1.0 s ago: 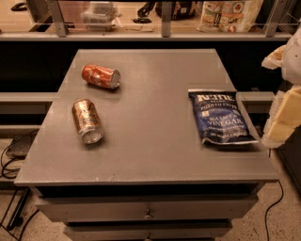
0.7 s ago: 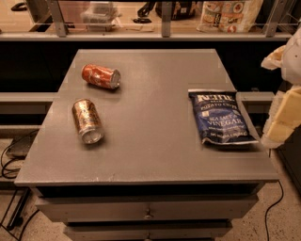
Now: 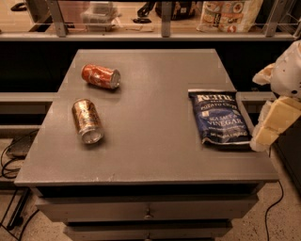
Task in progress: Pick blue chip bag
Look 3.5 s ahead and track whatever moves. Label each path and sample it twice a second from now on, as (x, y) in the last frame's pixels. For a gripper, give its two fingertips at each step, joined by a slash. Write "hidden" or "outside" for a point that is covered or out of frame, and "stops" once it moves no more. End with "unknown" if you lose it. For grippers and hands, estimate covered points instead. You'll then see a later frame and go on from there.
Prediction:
blue chip bag: (220, 118) (220, 118) (220, 118) (220, 117) (219, 114) (216, 109) (213, 85) (211, 64)
robot gripper: (255, 147)/(254, 80) (247, 147)/(249, 88) (238, 147)/(242, 97) (230, 144)/(235, 107) (228, 129)/(230, 112) (227, 113)/(228, 106) (228, 85)/(229, 78) (229, 63)/(230, 56)

